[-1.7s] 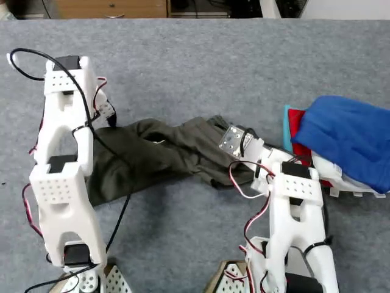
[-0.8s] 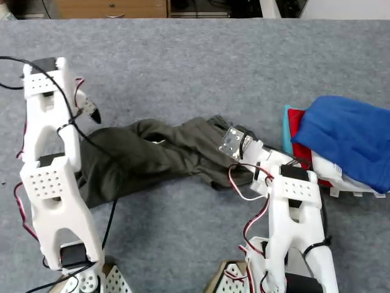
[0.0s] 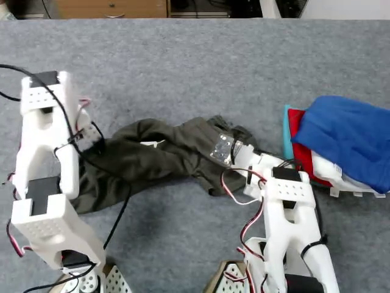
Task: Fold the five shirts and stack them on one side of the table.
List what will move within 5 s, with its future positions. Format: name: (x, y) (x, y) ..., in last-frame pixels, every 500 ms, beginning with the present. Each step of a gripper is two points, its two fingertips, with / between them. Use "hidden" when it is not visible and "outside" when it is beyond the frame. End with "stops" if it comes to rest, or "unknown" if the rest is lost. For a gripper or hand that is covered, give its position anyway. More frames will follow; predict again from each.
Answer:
left gripper: (76, 157)/(102, 153) (73, 157)/(100, 154) (70, 157)/(97, 155) (74, 156)/(101, 154) (90, 156)/(116, 156) (90, 137)/(118, 133) (87, 144)/(115, 140) (86, 156)/(112, 154) (83, 156)/(108, 154) (86, 155)/(112, 153) (90, 153)/(115, 153)
right gripper: (239, 181)/(244, 176) (246, 169)/(251, 165) (254, 157)/(258, 154) (257, 153)/(261, 149) stops

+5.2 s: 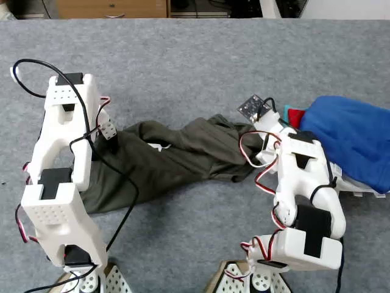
dark olive T-shirt with white print: (161, 162) (161, 162) (160, 162) (160, 154) (164, 127) (186, 126) (200, 128) (177, 140) (168, 153) (183, 162) (172, 146)
left gripper: (91, 153)/(116, 153) (93, 150)/(102, 151) (90, 149)/(97, 150) (84, 137)/(89, 137) (60, 92)/(65, 90) outside outside (7, 150)/(12, 146) (1, 148)/(4, 144) (0, 152)/(2, 147) (0, 131)/(3, 127)
right gripper: (257, 153)/(261, 149) (257, 153)/(261, 149) (257, 153)/(261, 149) (262, 144)/(266, 140) (280, 109)/(285, 104) outside outside (282, 5)/(292, 0) (291, 48)/(299, 42) (352, 48)/(361, 40) (317, 22)/(327, 14)

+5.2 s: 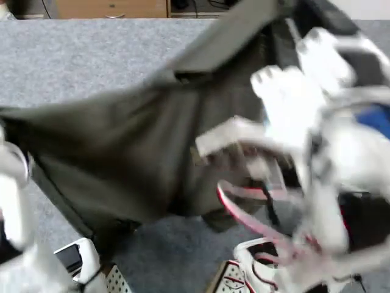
dark olive T-shirt with white print: (158, 134) (143, 119) (150, 135) (156, 151) (157, 155) (158, 157) stops
left gripper: (0, 117)/(4, 114) (9, 67)/(15, 64) (33, 109)/(39, 107) (57, 151)/(63, 151) (68, 175)/(73, 174) (74, 195)/(79, 195) (71, 201)/(78, 202) (67, 204)/(87, 208) (65, 189)/(90, 190) (64, 169)/(90, 165) (65, 157)/(91, 149)
right gripper: (280, 7)/(289, 1) (214, 5)/(222, 1) (225, 63)/(231, 58) (236, 121)/(240, 116) (245, 153)/(248, 147) (250, 170)/(252, 164) (246, 182)/(249, 168) (243, 189)/(249, 167) (237, 172)/(245, 151) (229, 149)/(239, 131) (225, 128)/(236, 114)

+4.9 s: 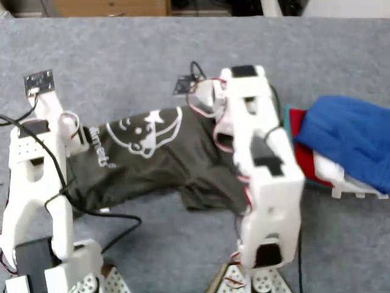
left gripper: (63, 153)/(90, 145) (71, 172)/(95, 166) (62, 156)/(87, 148) (73, 174)/(97, 170) (66, 172)/(91, 166) (66, 172)/(93, 165) (65, 184)/(90, 179) stops
right gripper: (223, 131)/(234, 115) (234, 116)/(244, 107) (245, 110)/(257, 96) (213, 116)/(226, 101) (216, 112)/(232, 95) (205, 182)/(213, 162) (202, 198)/(210, 178) (202, 199)/(211, 180) (204, 191)/(213, 172) (209, 184)/(217, 168) (212, 183)/(218, 172)

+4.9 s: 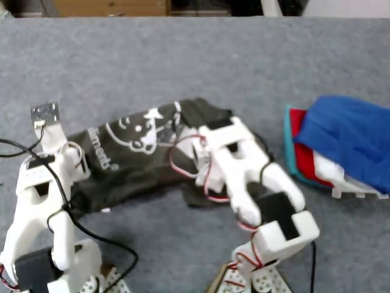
left gripper: (65, 184)/(90, 179) (65, 184)/(90, 179) (65, 184)/(90, 179) (62, 176)/(89, 168) (63, 201)/(88, 200) (69, 222)/(87, 223) (57, 201)/(65, 203) (54, 183)/(66, 183) (55, 154)/(78, 148) (49, 150)/(70, 142) (48, 128)/(77, 122)
right gripper: (213, 183)/(219, 171) (207, 186)/(211, 178) (202, 191)/(206, 184) (225, 150)/(232, 142) (209, 119)/(221, 105) (216, 112)/(232, 100) (221, 110)/(236, 98) (224, 110)/(238, 97) (210, 112)/(225, 98) (230, 107)/(245, 95) (238, 99)/(254, 85)

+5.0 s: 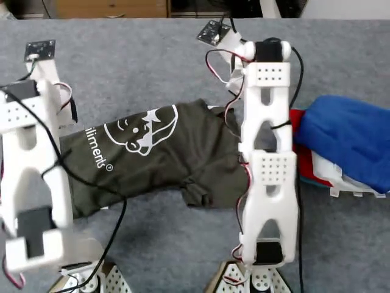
left gripper: (48, 128)/(77, 122) (34, 170)/(58, 156) (37, 178)/(60, 165) stops
right gripper: (238, 99)/(254, 85) (247, 131)/(261, 112) (234, 203)/(239, 179) (223, 205)/(229, 183) (214, 203)/(220, 184) (213, 195)/(216, 189) (216, 181)/(219, 175) (204, 138)/(207, 132) (193, 132)/(197, 123) (199, 132)/(205, 118) (216, 141)/(224, 124)

